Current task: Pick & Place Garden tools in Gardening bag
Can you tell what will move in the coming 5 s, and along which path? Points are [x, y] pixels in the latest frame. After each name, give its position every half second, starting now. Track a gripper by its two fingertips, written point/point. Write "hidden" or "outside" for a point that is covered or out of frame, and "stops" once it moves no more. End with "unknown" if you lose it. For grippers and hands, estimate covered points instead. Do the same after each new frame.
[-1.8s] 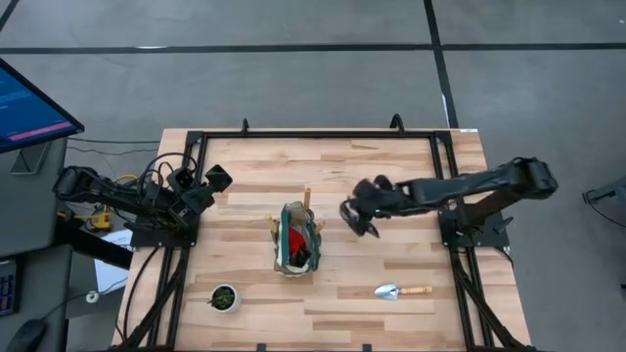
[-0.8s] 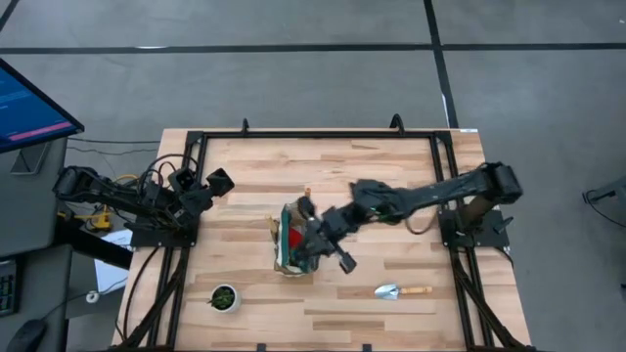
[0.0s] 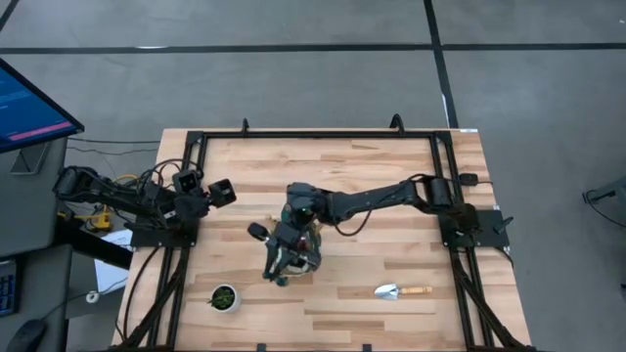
green pruning shears: [280, 276] [266, 233] [279, 186] [281, 178] [276, 180] [273, 183] [271, 184] [269, 186] [267, 226] [277, 281] [288, 288]
robot's left gripper: [223, 194]/[205, 200] [222, 197]/[205, 206] [262, 186]/[257, 200] [275, 182]/[275, 196] [274, 173]/[277, 186] [275, 174]/[276, 179] [275, 175]/[275, 177] [274, 178]/[274, 180] [261, 216]/[260, 218] [261, 278]/[261, 278] [262, 285]/[262, 286]
robot's right gripper: [268, 281]/[266, 279] [256, 230]/[256, 227] [279, 177]/[281, 174] [281, 162]/[283, 159] [277, 167]/[278, 164] [277, 167]/[278, 165] [276, 170]/[278, 166] [275, 176]/[282, 163] [312, 196]/[316, 175] [342, 235]/[341, 216] [340, 262]/[342, 249]

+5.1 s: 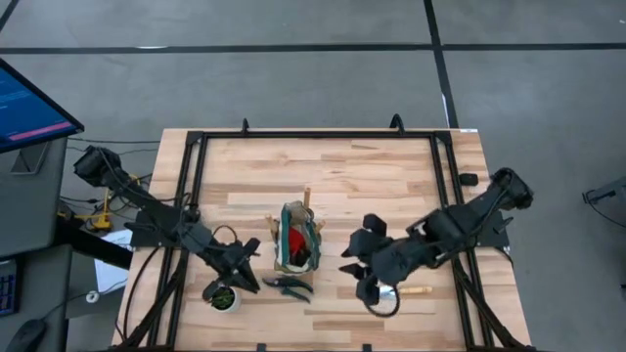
green and tan gardening bag: [296, 239] [296, 239] [299, 228] [300, 214] stops
green pruning shears: [290, 287] [290, 287] [290, 287] [290, 287] [290, 287] [290, 291] [290, 296] [290, 302] [286, 278] [283, 253] [280, 229]
robot's left gripper: [260, 288]/[259, 290] [278, 313]/[269, 326] [305, 296]/[301, 308] [307, 286]/[304, 299] [297, 285]/[295, 300] [301, 276]/[301, 289] [301, 279]/[301, 292] [294, 295]/[293, 300] [293, 289]/[293, 291] [289, 247]/[290, 249] [277, 219]/[278, 220]
robot's right gripper: [340, 268]/[342, 255] [358, 292]/[361, 281] [367, 304]/[369, 292] [379, 312]/[380, 300] [383, 311]/[384, 299] [384, 311]/[385, 299] [384, 310]/[385, 298] [384, 310]/[385, 298] [381, 305]/[382, 293] [377, 298]/[379, 286] [370, 285]/[373, 274]

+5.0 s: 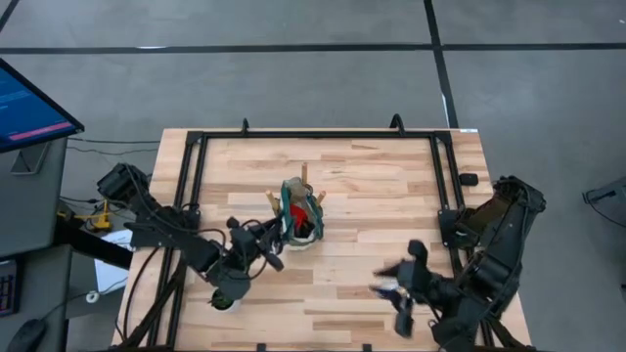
green pruning shears: [280, 229] [278, 221] [277, 214] [276, 209] [276, 211] [283, 212] [295, 228] [300, 266] [295, 260] [293, 246] [288, 243]
robot's left gripper: [277, 219]/[278, 220] [271, 215]/[273, 216] [264, 205]/[265, 206] [262, 203]/[264, 204] [265, 203]/[266, 205] [264, 206]/[270, 215] [255, 214]/[257, 226] [234, 232]/[232, 239] [214, 261]/[214, 261] [222, 270]/[222, 270] [224, 266]/[224, 267]
robot's right gripper: [370, 285]/[373, 274] [314, 228]/[325, 213] [275, 215]/[288, 199] [267, 207]/[280, 193] [270, 208]/[272, 205] [277, 207]/[279, 203] [296, 222]/[296, 218] [299, 272]/[298, 267] [295, 257]/[294, 252] [289, 245]/[287, 241] [286, 243]/[285, 239]

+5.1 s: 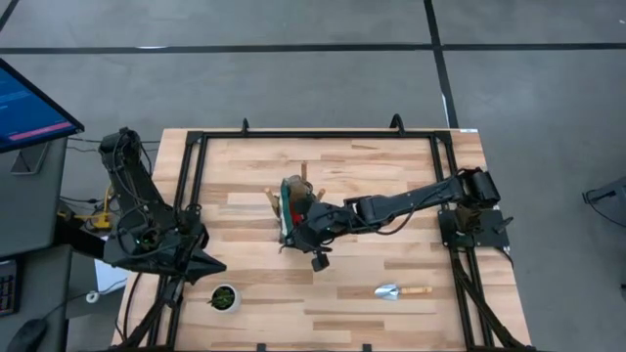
green pruning shears: [287, 243] [285, 253] [283, 242] [281, 236] [281, 235] [283, 230] stops
robot's right gripper: [284, 243]/[283, 239] [284, 254]/[282, 250] [281, 241]/[280, 237] [279, 233]/[278, 229] [279, 234]/[279, 230] [280, 228]/[280, 225] [280, 226]/[281, 222] [285, 226]/[285, 222] [281, 232]/[283, 218] [290, 225]/[292, 205] [373, 250]/[378, 231]

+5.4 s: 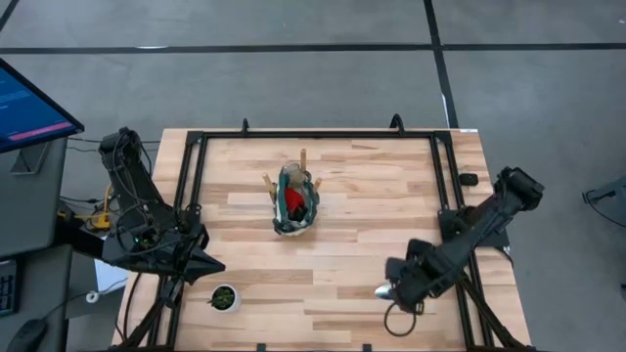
wooden-handled metal trowel: [402, 291] [402, 291] [402, 291] [398, 286] [393, 279] [387, 272] [386, 271] [386, 271] [385, 267] stops
robot's right gripper: [403, 288]/[406, 269] [434, 304]/[436, 285] [424, 300]/[428, 282] [407, 284]/[410, 272] [395, 263]/[397, 251] [403, 264]/[418, 260] [397, 252]/[413, 255] [392, 275]/[407, 278] [391, 266]/[405, 268] [386, 259]/[400, 256] [368, 270]/[373, 256]

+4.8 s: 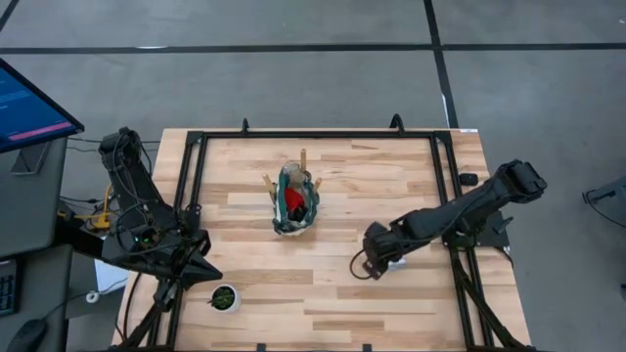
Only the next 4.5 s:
wooden-handled metal trowel: [383, 265] [383, 266] [383, 268] [383, 268] [383, 268] hidden [317, 212] [316, 203] [314, 198] [311, 199]
robot's right gripper: [375, 265]/[384, 256] [377, 280]/[375, 265] [373, 286]/[370, 271] [364, 277]/[362, 262] [364, 277]/[363, 269] [349, 263]/[350, 259] [316, 203]/[319, 200] [307, 196]/[310, 193] [308, 185]/[312, 182] [302, 189]/[306, 187]

